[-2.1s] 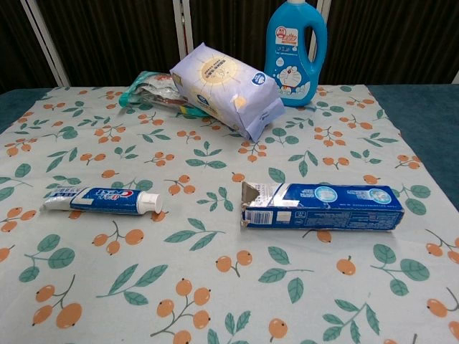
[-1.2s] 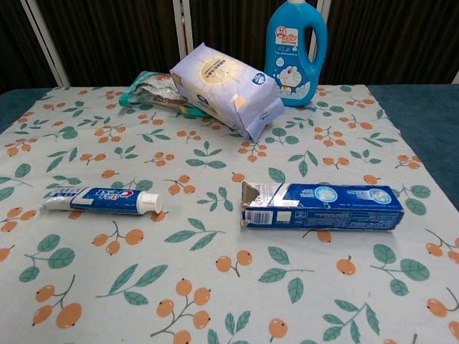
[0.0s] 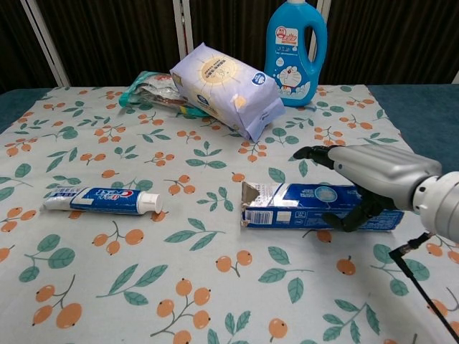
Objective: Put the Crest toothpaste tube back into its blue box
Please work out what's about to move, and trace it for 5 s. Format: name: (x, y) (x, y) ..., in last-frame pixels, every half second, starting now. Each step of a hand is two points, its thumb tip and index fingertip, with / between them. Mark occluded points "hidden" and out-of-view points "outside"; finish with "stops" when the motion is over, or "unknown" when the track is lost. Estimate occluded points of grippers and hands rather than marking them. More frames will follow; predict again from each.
Crest toothpaste tube: (103, 201) (103, 201) (103, 201) (103, 201) (103, 201) (103, 201) (105, 197) (104, 136) (130, 55) (171, 2) (191, 7)
blue toothpaste box: (321, 206) (323, 203) (334, 187) (360, 155) (371, 143) (380, 141) (384, 139) (383, 135) (363, 125) (339, 109) (341, 91)
left robot hand: outside outside outside outside (23, 201)/(58, 159) (75, 213)/(99, 182) (92, 209)/(106, 186) (93, 145)/(102, 124) (113, 61)/(123, 48) (147, 5)/(159, 0) (165, 15)/(176, 0)
right robot hand: (323, 216)/(294, 156) (330, 215)/(311, 182) (333, 196)/(321, 159) (359, 163)/(347, 123) (373, 150)/(362, 109) (381, 149)/(370, 108) (385, 147)/(374, 106) (385, 142)/(375, 102) (365, 131)/(360, 91) (339, 114)/(343, 75) (341, 94)/(350, 59)

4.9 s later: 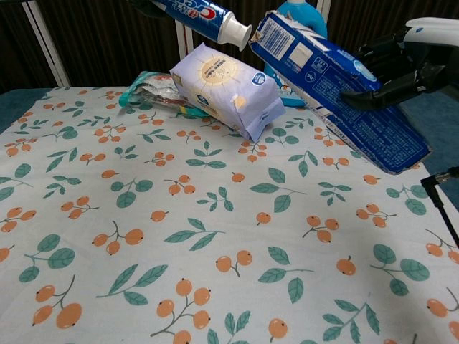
Crest toothpaste tube: (188, 9) (204, 0) (229, 0) (217, 6) (204, 9) (226, 8) hidden hidden hidden hidden hidden
blue toothpaste box: (341, 92) (339, 85) (333, 118) (334, 123) (335, 124) (330, 113) (330, 87) (341, 44) (355, 6) (374, 0) (402, 0)
left robot hand: (165, 15)/(176, 0) outside outside (188, 3)/(208, 0) (181, 9)/(199, 0) (206, 9)/(222, 0) outside outside outside outside outside
right robot hand: (342, 95)/(351, 60) (337, 91)/(346, 54) (334, 122)/(339, 82) (334, 127)/(341, 87) (336, 128)/(341, 87) (331, 118)/(339, 78) (332, 92)/(346, 57) (340, 41)/(360, 19) (350, 0)/(372, 0) outside outside

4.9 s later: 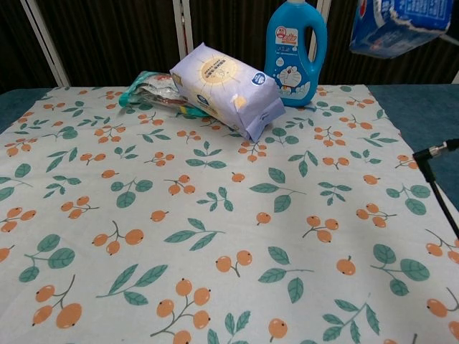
blue toothpaste box: (402, 0) hidden hidden hidden hidden hidden (391, 0) (399, 92) (406, 171) (405, 207) (387, 237)
right robot hand: outside outside outside outside outside outside outside outside (397, 183)/(391, 130) (399, 216)/(382, 168) (435, 217)/(392, 135)

